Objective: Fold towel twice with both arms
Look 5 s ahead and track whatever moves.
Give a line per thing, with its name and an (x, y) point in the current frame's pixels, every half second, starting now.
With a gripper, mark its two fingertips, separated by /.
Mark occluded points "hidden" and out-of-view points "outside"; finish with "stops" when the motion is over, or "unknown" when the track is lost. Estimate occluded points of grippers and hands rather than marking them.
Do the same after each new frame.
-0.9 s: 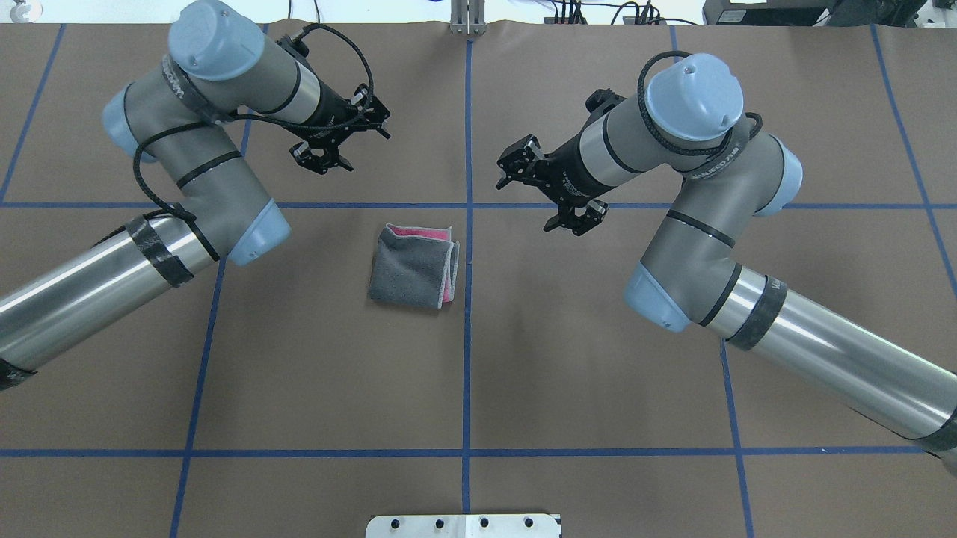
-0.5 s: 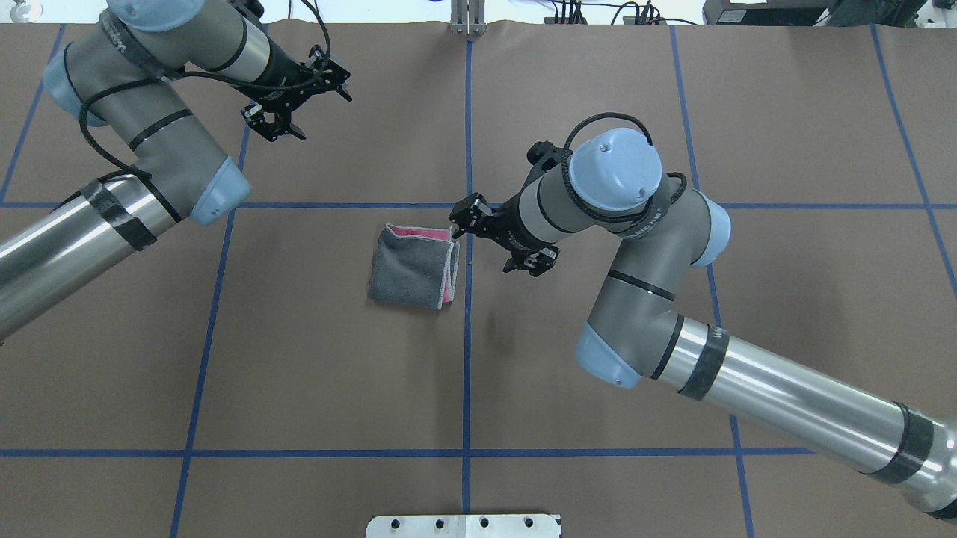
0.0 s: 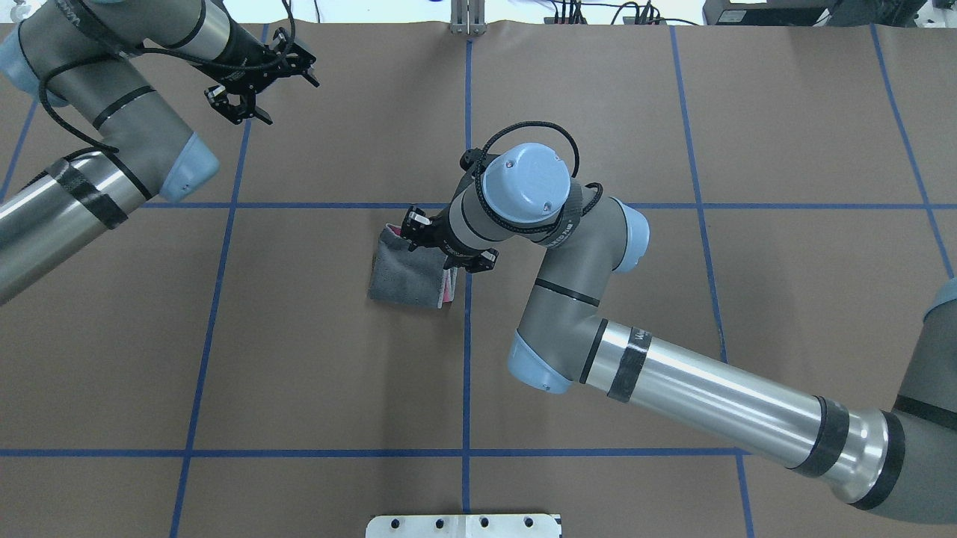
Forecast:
robot's left gripper: (272, 120)/(315, 86) (262, 115)/(304, 80) (259, 115)/(301, 81) (258, 117)/(300, 82) (256, 116)/(298, 81) (254, 113)/(296, 78) (206, 89)/(252, 62) (85, 54)/(138, 42) outside outside outside
robot's right gripper: (411, 243)/(454, 265) (419, 260)/(419, 260) (402, 252)/(402, 252) (392, 241)/(392, 241) (392, 223)/(392, 223) (397, 179)/(397, 179) (469, 99)/(478, 104) (607, 77)/(656, 85) (809, 111)/(866, 102) outside outside

